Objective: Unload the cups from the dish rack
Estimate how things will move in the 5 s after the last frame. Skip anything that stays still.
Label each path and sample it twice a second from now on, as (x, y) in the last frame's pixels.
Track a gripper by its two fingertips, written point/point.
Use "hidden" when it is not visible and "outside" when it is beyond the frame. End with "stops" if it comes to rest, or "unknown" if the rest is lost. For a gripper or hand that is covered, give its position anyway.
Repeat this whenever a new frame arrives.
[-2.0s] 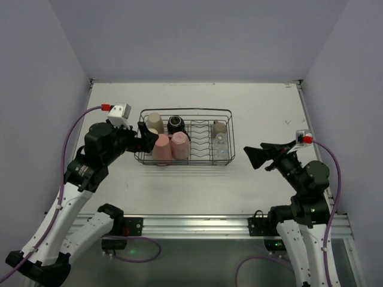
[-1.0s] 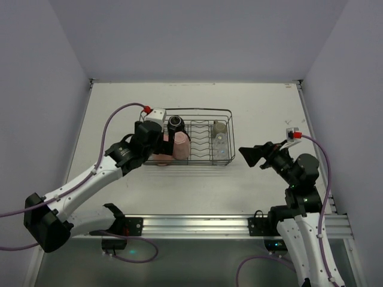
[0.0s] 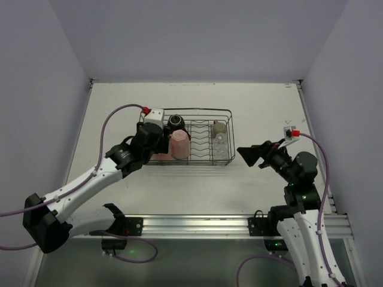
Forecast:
salmon pink tumbler: (162, 146) (170, 128) (202, 134) (225, 118) (255, 103) (261, 119) stops
pale pink mug: (180, 145) (180, 145) (180, 145) (180, 145) (180, 145) (180, 145) (180, 145) (180, 145) (179, 142) (180, 135) (194, 141)
robot's left gripper: (151, 138)/(166, 140) (155, 122)/(169, 125) (192, 128)/(198, 134) (176, 130)/(191, 138) (149, 143)/(169, 150) (154, 146)/(174, 154) (165, 144)/(184, 150) (169, 139)/(189, 145) (169, 140)/(185, 144) (170, 128)/(186, 132) (186, 136)/(196, 141)
robot's right gripper: (238, 148)/(250, 146) (226, 149)/(233, 145) (217, 145)/(219, 141) (223, 115)/(223, 115) (256, 102)/(257, 102) (250, 118)/(252, 118) (243, 112)/(263, 112) (235, 116)/(255, 117) (225, 123)/(243, 123) (207, 143)/(216, 141) (196, 146)/(198, 144)

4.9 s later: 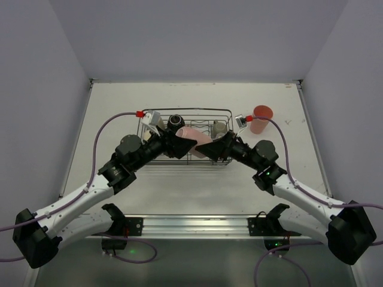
pale pink mug: (194, 141) (197, 138) (225, 132) (253, 127) (280, 133) (289, 134) (290, 131) stops
robot's left gripper: (185, 136)/(196, 141) (185, 133)/(194, 139) (162, 124)/(174, 132) (149, 133)/(169, 141) (147, 143)/(167, 151) (147, 143)/(168, 151) (143, 144)/(165, 150) (146, 137)/(168, 140) (143, 136)/(163, 136) (145, 136)/(161, 136) (144, 137)/(159, 136)
robot's right gripper: (197, 147)/(200, 145) (197, 143)/(196, 143) (198, 145)/(198, 144) (234, 118)/(236, 118) (276, 134)/(278, 135) (282, 128)/(284, 129) (280, 120)/(288, 124) (266, 118)/(277, 124) (245, 131)/(254, 133) (240, 133)/(249, 134) (228, 138)/(238, 137)

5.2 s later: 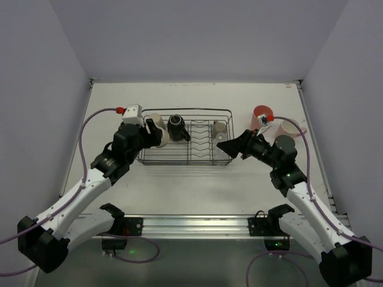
cream cup with brown band: (159, 137) (185, 142) (207, 138) (250, 128) (252, 143) stops
black mug: (177, 128) (177, 128) (177, 128) (177, 128) (177, 128) (177, 128) (177, 128) (177, 128) (178, 125) (181, 123) (188, 135)
robot's left gripper: (146, 132)/(161, 131) (174, 137)/(181, 138) (176, 138)/(184, 141) (155, 135)/(173, 139) (153, 138)/(172, 139) (150, 131)/(170, 131) (165, 120)/(184, 121) (168, 121)/(187, 122) (168, 121)/(184, 123) (170, 116)/(185, 118) (180, 129)/(189, 131)
robot's right gripper: (218, 144)/(226, 143) (195, 151)/(200, 149) (190, 144)/(190, 144) (242, 129)/(242, 129) (246, 143)/(247, 144) (240, 139)/(252, 140) (233, 136)/(249, 137) (220, 140)/(235, 139) (215, 140)/(230, 138) (205, 137)/(214, 137) (196, 136)/(200, 138)

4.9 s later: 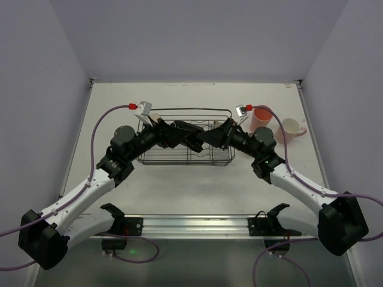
black mug: (188, 135) (191, 138) (208, 146) (241, 157) (260, 163) stops
beige tumbler: (156, 126) (156, 126) (156, 126) (156, 126) (156, 126) (156, 126) (156, 126) (157, 126) (161, 127) (178, 130) (190, 141)
robot's left gripper: (179, 128)/(189, 131) (183, 131)/(190, 134) (170, 125)/(183, 131) (142, 132)/(163, 138) (139, 139)/(160, 145) (141, 133)/(163, 137) (145, 125)/(166, 125) (146, 117)/(164, 116) (152, 118)/(164, 117) (165, 123)/(173, 124) (178, 134)/(181, 136)
robot's right gripper: (198, 135)/(202, 137) (195, 136)/(195, 136) (200, 144)/(200, 144) (242, 158)/(243, 159) (254, 162)/(255, 162) (245, 159)/(254, 161) (243, 147)/(258, 150) (236, 150)/(249, 150) (230, 148)/(243, 147) (206, 144)/(214, 144) (193, 146)/(195, 145)

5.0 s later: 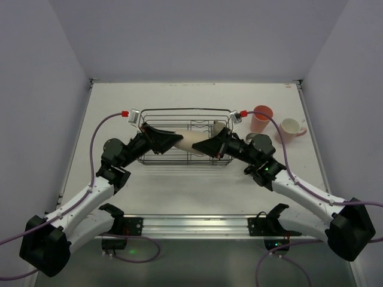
beige tumbler: (191, 142) (214, 154) (235, 183) (238, 186) stops
clear glass: hidden hidden (221, 152) (221, 152) (221, 152) (221, 152) (221, 152) (221, 151) (218, 143) (195, 144) (175, 133)
robot's left gripper: (179, 134)/(182, 136) (162, 126)/(178, 131) (147, 133)/(167, 139) (144, 137)/(164, 144) (144, 136)/(163, 143) (143, 136)/(163, 143) (143, 136)/(163, 143) (144, 136)/(163, 144) (150, 138)/(167, 145) (177, 146)/(181, 150) (182, 147)/(183, 148)
robot's right gripper: (193, 146)/(194, 145) (211, 158)/(212, 157) (229, 188)/(230, 188) (226, 191)/(231, 190) (219, 170)/(233, 167) (216, 150)/(229, 148) (215, 152)/(229, 149) (216, 152)/(227, 150) (216, 137)/(227, 135) (198, 139)/(204, 136) (184, 143)/(188, 140)

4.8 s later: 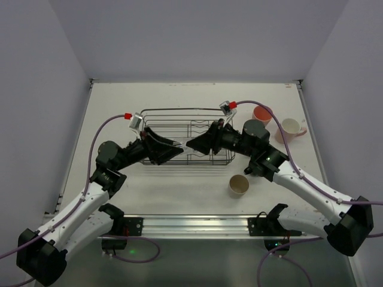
clear glass: (185, 146) (163, 117) (129, 113) (124, 129) (119, 144) (119, 144) hidden hidden hidden hidden hidden
clear glass: hidden hidden (221, 141) (221, 141) (221, 141) (221, 141) (221, 141) (221, 141) (211, 140) (189, 145) (172, 139)
robot's left gripper: (181, 145)/(183, 149) (175, 129)/(176, 129) (126, 116)/(127, 115) (120, 140)/(121, 139) (117, 144)/(126, 142) (120, 117)/(139, 114) (143, 139)/(159, 144) (150, 140)/(164, 147) (160, 140)/(169, 147) (183, 150)/(185, 154) (183, 149)/(184, 149)
robot's right gripper: (188, 143)/(192, 140) (185, 147)/(193, 143) (198, 156)/(210, 150) (201, 163)/(213, 156) (202, 163)/(216, 157) (213, 143)/(224, 141) (213, 139)/(228, 137) (214, 138)/(225, 137) (217, 126)/(228, 126) (191, 143)/(196, 140) (185, 150)/(189, 146)

